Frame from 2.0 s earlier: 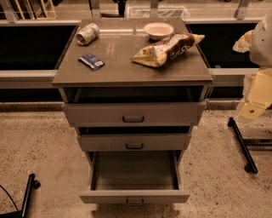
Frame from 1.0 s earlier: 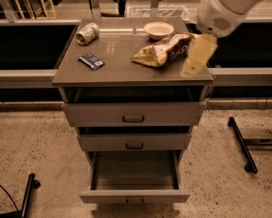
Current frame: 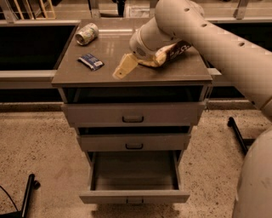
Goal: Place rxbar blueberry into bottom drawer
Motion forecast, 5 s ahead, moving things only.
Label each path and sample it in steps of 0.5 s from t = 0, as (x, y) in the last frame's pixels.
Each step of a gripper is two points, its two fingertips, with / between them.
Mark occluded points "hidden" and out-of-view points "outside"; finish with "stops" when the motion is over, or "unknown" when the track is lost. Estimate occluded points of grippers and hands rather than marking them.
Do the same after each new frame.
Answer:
robot gripper with yellow fingers: (116, 77)/(134, 33) (106, 71)/(124, 33) (96, 65)/(113, 33) (82, 60)/(102, 32) (76, 58)/(97, 33) (74, 63)/(94, 38) (73, 66)/(93, 44) (77, 64)/(86, 53) (78, 61)/(82, 57) (79, 60)/(82, 57) (81, 55)/(84, 53)

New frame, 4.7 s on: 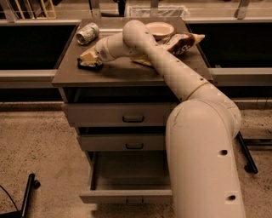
blue rxbar snack bar: (90, 64) (91, 60) (92, 57) (88, 60) (88, 67) (90, 74) (92, 82) (95, 89) (98, 96) (102, 102) (114, 113)
robot gripper with yellow fingers: (81, 59)/(83, 56) (82, 54)/(84, 51) (83, 50)/(85, 48) (79, 55)/(80, 52) (79, 62)/(79, 58) (80, 70)/(80, 67) (82, 78)/(82, 75) (84, 84)/(84, 80) (87, 89)/(87, 86) (91, 95)/(91, 91) (104, 108)/(104, 104)

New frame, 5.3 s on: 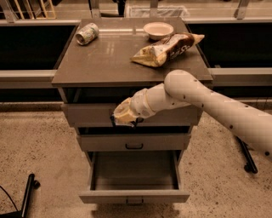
blue rxbar snack bar: (124, 121) (127, 129) (126, 135) (130, 151) (132, 160) (134, 163) (136, 164) (138, 166) (140, 167) (141, 169) (139, 169)
robot gripper with yellow fingers: (115, 118)/(115, 114) (119, 126)/(118, 122) (118, 132)/(117, 127) (122, 149)/(120, 145) (125, 157)/(123, 152) (127, 159)/(126, 155) (130, 161)/(129, 157) (132, 162)/(132, 158) (135, 164)/(135, 160) (136, 166)/(136, 162) (135, 167)/(135, 163)

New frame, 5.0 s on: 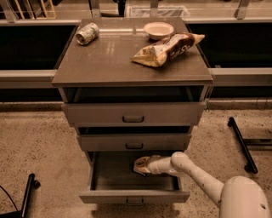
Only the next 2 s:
robot gripper with yellow fingers: (135, 167)/(135, 163) (134, 168)/(134, 164) (133, 169)/(133, 165) (132, 174)/(135, 162) (132, 181)/(140, 154)

